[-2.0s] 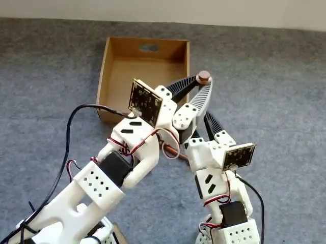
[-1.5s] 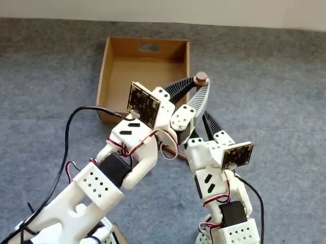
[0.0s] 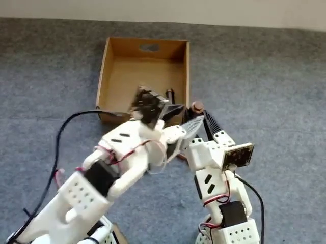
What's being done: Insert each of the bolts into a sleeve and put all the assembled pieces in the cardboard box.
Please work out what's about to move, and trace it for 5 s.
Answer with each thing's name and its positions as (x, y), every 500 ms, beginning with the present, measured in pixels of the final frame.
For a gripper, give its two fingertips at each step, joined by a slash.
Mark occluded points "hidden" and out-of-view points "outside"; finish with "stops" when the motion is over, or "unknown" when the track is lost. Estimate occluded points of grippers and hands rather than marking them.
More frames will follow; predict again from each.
copper bolt: (195, 115) (195, 116) (196, 118) (200, 102) (188, 76) (166, 77) (157, 98) (159, 102) (159, 102) hidden (167, 100)
black sleeve: (196, 112) (195, 113) (196, 115) (201, 99) (189, 71) (172, 62) hidden hidden hidden hidden (167, 97)
left gripper: (185, 106)/(203, 116) (129, 118)/(140, 122) (86, 127)/(92, 126) (81, 128)/(86, 127) stops
right gripper: (190, 111)/(202, 110) (189, 112)/(202, 111) (190, 114)/(202, 113) (194, 99)/(207, 97) (183, 72)/(195, 71) (161, 73)/(171, 73) (152, 94)/(162, 94) (155, 97)/(165, 97) (156, 98)/(166, 98) (159, 97)/(169, 97) (161, 97)/(172, 96)

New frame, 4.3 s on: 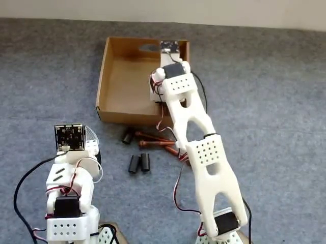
left gripper: (81, 128)/(86, 127) (81, 128)/(86, 127) (81, 128)/(86, 127) (81, 128)/(86, 127) (80, 128)/(85, 127) (74, 128)/(80, 127) (68, 129)/(74, 127) (54, 130)/(59, 129) (40, 131)/(44, 130) stops
right gripper: (157, 98)/(168, 98) (161, 96)/(172, 96) (161, 99)/(172, 98) (161, 97)/(173, 95) (162, 95)/(175, 94) (161, 123)/(174, 120) (160, 151)/(173, 146) (151, 163)/(163, 158) (141, 163)/(152, 160) (146, 160)/(156, 157) (178, 155)/(188, 153)

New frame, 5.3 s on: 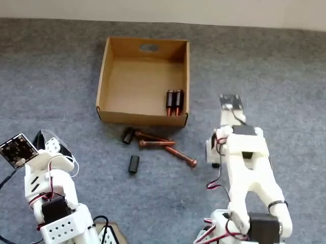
black sleeve: (216, 160) hidden hidden hidden hidden hidden (228, 145) (209, 150) stops
left gripper: (40, 131)/(44, 130) (40, 131)/(44, 130) (41, 130)/(45, 129) (42, 130)/(47, 129) (52, 131)/(57, 130) (64, 133)/(69, 131) (75, 134)/(81, 133) (93, 144)/(99, 144) (123, 145)/(132, 147) (125, 141)/(138, 143) (135, 145)/(147, 147)
right gripper: (211, 157)/(222, 157) (213, 168)/(223, 166) (212, 168)/(222, 165) (211, 169)/(221, 166) (214, 163)/(225, 161) (218, 155)/(229, 153) (223, 146)/(233, 146) (203, 150)/(215, 150) stops

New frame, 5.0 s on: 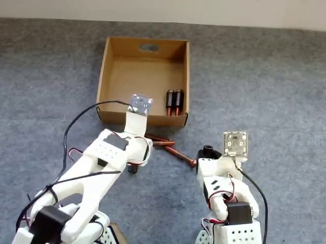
copper bolt: (157, 144) (157, 144) (157, 144) (151, 149) (148, 152) (148, 152) (148, 152) (146, 154) (144, 155) (143, 155) (143, 159)
left gripper: (135, 145)/(147, 147) (134, 145)/(146, 147) (133, 144)/(145, 147) (133, 144)/(144, 145) (130, 145)/(140, 145) (130, 149)/(142, 147) (133, 150)/(145, 146) (135, 149)/(145, 145) (136, 149)/(144, 145) (137, 147)/(145, 145) (139, 149)/(147, 149)

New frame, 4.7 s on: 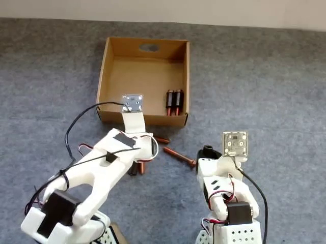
black sleeve: (208, 152) (208, 152) (208, 152) (208, 152) (208, 152) (208, 152) (208, 147) (211, 130) (208, 113) (198, 113) hidden
copper bolt: (142, 156) (143, 162) (145, 168) (147, 172) (148, 172) (149, 172) hidden hidden (178, 93) (189, 86) (195, 89)
left gripper: (137, 146)/(146, 145) (140, 151)/(148, 151) (142, 156)/(151, 157) (145, 161)/(154, 162) (147, 160)/(155, 162) (148, 160)/(157, 163) (149, 150)/(158, 152) (157, 121)/(168, 121) (174, 86)/(186, 86) (186, 78)/(198, 79) (192, 81)/(204, 82)
right gripper: (202, 152)/(214, 152) (202, 152)/(214, 152) (202, 152)/(214, 152) (202, 152)/(214, 152) (202, 152)/(214, 152) (202, 152)/(214, 152) (202, 147)/(214, 147) (204, 130)/(217, 130) (202, 112)/(214, 112) (193, 112)/(205, 111) (193, 113)/(205, 112)

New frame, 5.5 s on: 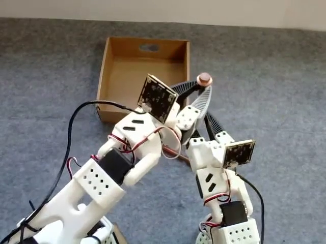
black sleeve: hidden hidden hidden hidden hidden hidden (196, 113) (196, 116) (197, 107) (185, 88) (163, 85)
copper bolt: (201, 91) (199, 99) (198, 104) (199, 104) (197, 110) (195, 115) (195, 115) (195, 119) (196, 110) (185, 92) (164, 91)
left gripper: (198, 83)/(210, 85) (198, 90)/(209, 93) (197, 96)/(208, 99) (199, 96)/(209, 99) (195, 98)/(209, 104) (181, 98)/(197, 105) (144, 90)/(152, 90) (93, 123)/(99, 121) (81, 130)/(86, 129) (79, 127)/(85, 126) (79, 127)/(85, 126)
right gripper: (193, 113)/(205, 112) (192, 113)/(204, 112) (191, 113)/(203, 112) (193, 113)/(205, 112) (192, 113)/(204, 112) (190, 113)/(203, 111) (190, 113)/(202, 112) (189, 117)/(202, 116) (191, 107)/(204, 106) (179, 89)/(192, 87) (158, 87)/(169, 85)

